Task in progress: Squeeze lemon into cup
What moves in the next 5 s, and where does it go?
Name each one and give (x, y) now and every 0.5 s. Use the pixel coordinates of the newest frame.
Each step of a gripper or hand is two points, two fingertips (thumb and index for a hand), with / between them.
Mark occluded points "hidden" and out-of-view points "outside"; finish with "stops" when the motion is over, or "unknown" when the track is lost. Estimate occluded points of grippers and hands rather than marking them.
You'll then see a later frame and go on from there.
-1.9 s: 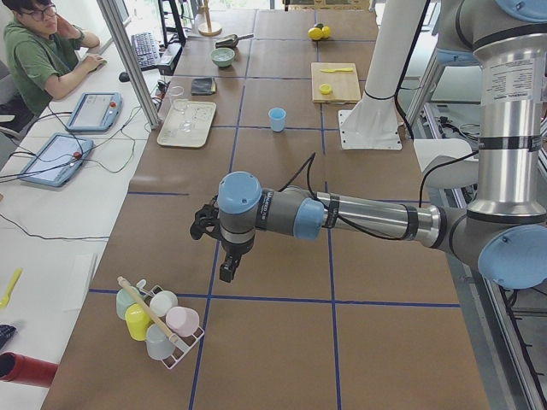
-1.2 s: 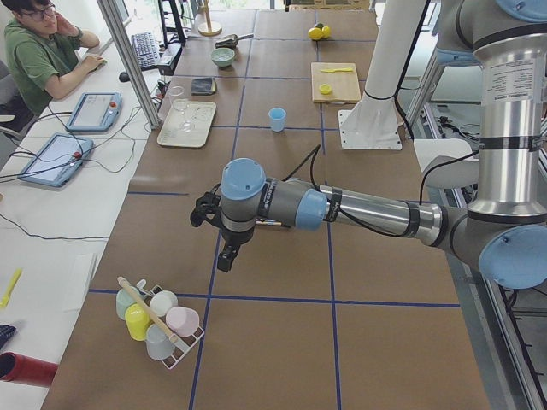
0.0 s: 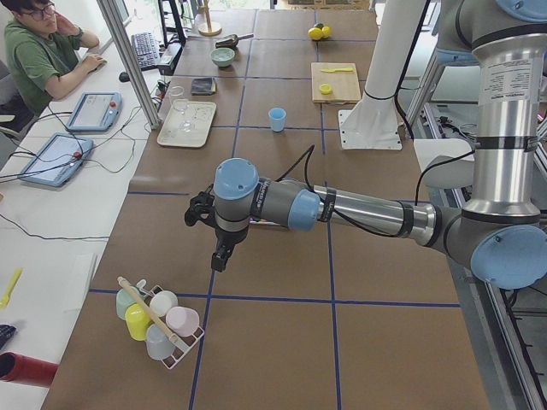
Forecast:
robot's right gripper: (276, 8)/(274, 2) (279, 20)/(273, 14) (286, 41)/(283, 35) (296, 59)/(295, 52) (314, 75)/(313, 65) (321, 88)/(319, 79) (324, 93)/(322, 84) (326, 94)/(324, 84) (328, 95)/(326, 85) stops

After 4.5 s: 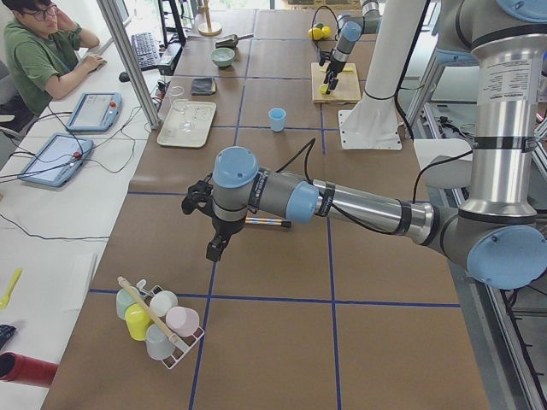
yellow lemon slice: (326, 87) (325, 87) (324, 87) (323, 87) (322, 87) (318, 86) (314, 85) (309, 84) (289, 88) (274, 98) (272, 104)
robot's right gripper: (329, 96)/(327, 86) (329, 96)/(327, 87) (328, 96)/(326, 88) (328, 95)/(326, 89) (325, 93)/(324, 88) (322, 90)/(321, 85) (321, 90)/(321, 86) (313, 92)/(313, 87) (293, 97)/(293, 92) (275, 108)/(276, 102) (276, 113)/(277, 107)

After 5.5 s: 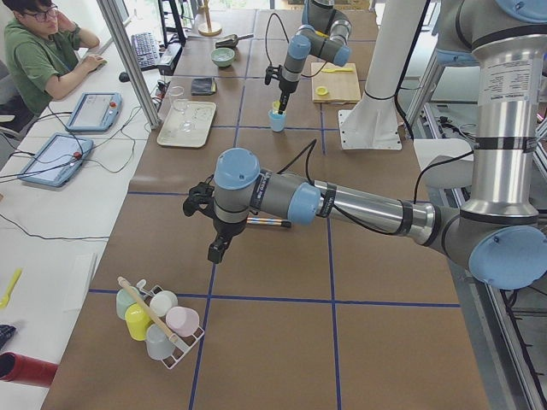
robot's left gripper: (218, 259)/(234, 233) (218, 259)/(234, 233) (218, 259)/(234, 233) (217, 254)/(233, 228) (197, 232)/(219, 211) (206, 231)/(228, 211) (219, 232)/(230, 210) (233, 227)/(238, 211) (240, 224)/(244, 210) (244, 226)/(248, 213) (244, 227)/(248, 216)
robot's right gripper: (282, 116)/(283, 110) (283, 117)/(284, 108) (282, 116)/(284, 103) (270, 96)/(269, 84) (251, 60)/(248, 49) (257, 38)/(255, 29) (265, 19)/(261, 11) stops

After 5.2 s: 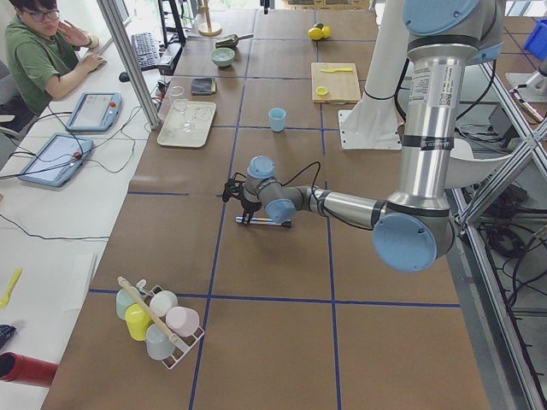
steel muddler with black tip: (263, 221) (264, 222) (253, 189) (250, 156) (254, 127) (259, 98) (264, 86) (269, 90) (270, 92) stops
robot's left gripper: (245, 226)/(248, 217) (246, 223)/(248, 218) (241, 200)/(243, 195) (225, 133)/(229, 128) (226, 95)/(231, 91) (244, 75)/(250, 71) (255, 75)/(260, 72) (261, 78)/(266, 76) (260, 85)/(265, 82) (264, 91)/(268, 89) (264, 84)/(269, 81)

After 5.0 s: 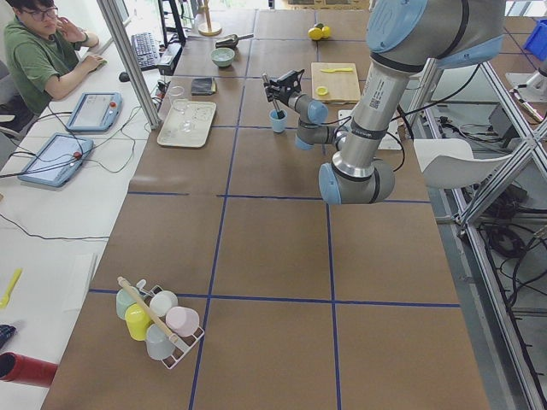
steel muddler with black tip: (273, 97) (265, 84) (261, 96) (253, 127) (250, 166) (254, 199) (257, 209) (259, 217) stops
hand on the left: (59, 28)/(57, 18) (59, 29)/(56, 19) (64, 25)/(56, 19) (66, 25)/(59, 20) (69, 26)/(63, 19) (71, 26)/(66, 20) (70, 29)/(66, 22) (70, 32)/(66, 24) (71, 32)/(66, 24) (72, 34)/(68, 28) (78, 44)/(74, 43)
robot's left gripper: (265, 85)/(270, 82) (256, 71)/(261, 68) (249, 85)/(254, 82) (240, 116)/(244, 111) (231, 164)/(234, 159) (237, 203)/(239, 198) (241, 217)/(242, 211) (241, 221)/(242, 216) (241, 221)/(242, 216) (240, 223)/(242, 211) (236, 210)/(241, 194)

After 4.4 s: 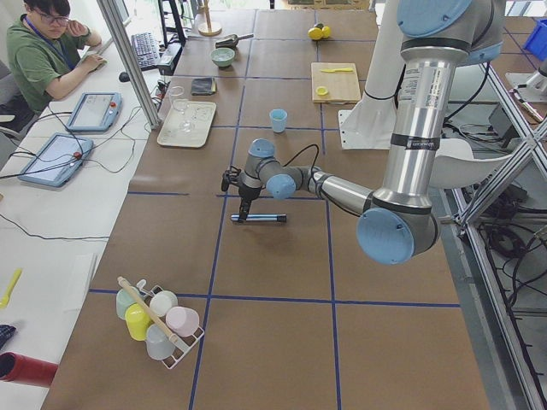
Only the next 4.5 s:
hand on the left: (71, 32)/(67, 25) (77, 42)/(73, 40) (83, 51)/(79, 55) (89, 51)/(91, 55) (95, 51)/(102, 55) stops
robot's left gripper: (240, 222)/(242, 213) (238, 213)/(242, 197) (214, 225)/(226, 207) (216, 278)/(228, 253) (249, 289)/(258, 260) (244, 289)/(254, 260) (242, 289)/(252, 260) stops

